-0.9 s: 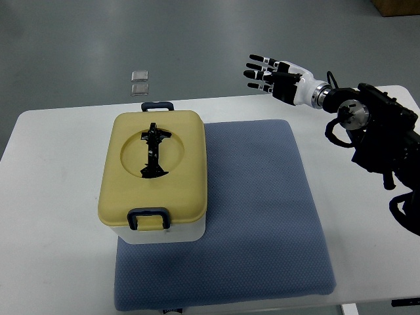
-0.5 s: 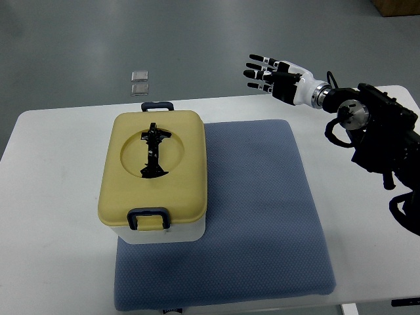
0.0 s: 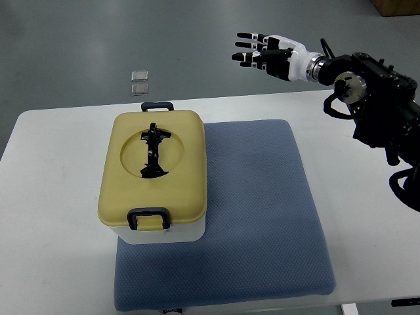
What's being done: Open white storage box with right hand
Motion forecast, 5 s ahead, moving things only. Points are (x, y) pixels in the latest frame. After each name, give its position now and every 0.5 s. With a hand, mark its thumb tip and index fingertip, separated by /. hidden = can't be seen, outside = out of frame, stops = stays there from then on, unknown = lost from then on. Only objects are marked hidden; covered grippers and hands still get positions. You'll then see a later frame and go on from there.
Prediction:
yellow lid with black handle: (154, 166) (154, 166) (154, 166) (154, 166) (154, 166) (154, 166) (153, 166) (150, 165) (162, 140) (192, 99) (228, 92)
white and black robot hand: (232, 57)/(238, 35) (211, 10)/(215, 0) (191, 63)/(170, 48) (171, 117)/(125, 97) (156, 159)/(91, 136) (159, 158)/(100, 139) (158, 157)/(126, 155) (154, 156)/(138, 162) (164, 121)/(148, 126) (205, 75)/(187, 78) (248, 67)/(230, 69)

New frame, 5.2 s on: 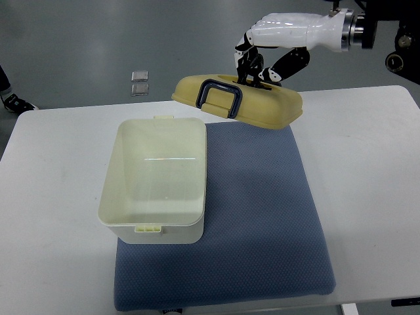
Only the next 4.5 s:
yellow lid with black handle: (240, 100) (260, 120) (270, 140) (271, 154) (267, 165) (264, 174) stops
white and black robot hand: (261, 77)/(242, 78) (277, 99)/(261, 101) (287, 121)/(270, 123) (291, 136)/(274, 138) (281, 154)/(266, 154) (272, 169)/(237, 157) (283, 142)/(245, 116) (293, 114)/(254, 74) (272, 94)/(258, 62) (246, 83)/(256, 63)

